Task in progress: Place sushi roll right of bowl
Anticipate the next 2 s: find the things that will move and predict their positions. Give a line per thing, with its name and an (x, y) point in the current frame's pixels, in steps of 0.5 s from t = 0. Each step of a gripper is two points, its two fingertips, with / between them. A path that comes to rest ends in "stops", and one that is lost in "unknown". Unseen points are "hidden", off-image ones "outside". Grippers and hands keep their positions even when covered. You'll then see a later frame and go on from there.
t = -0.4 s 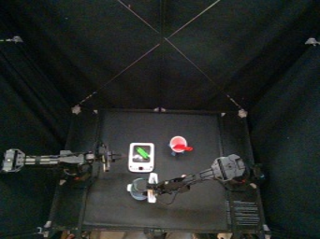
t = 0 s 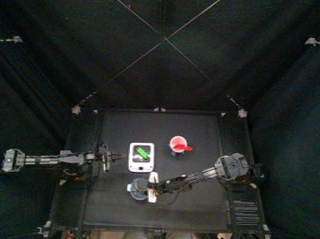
sushi roll: (138, 190) (147, 189) (159, 189) (162, 188) (163, 187)
robot's right gripper: (140, 193)/(141, 183) (152, 194)/(152, 183) (164, 193)/(164, 183) (165, 192)/(166, 182) (166, 191)/(167, 182)

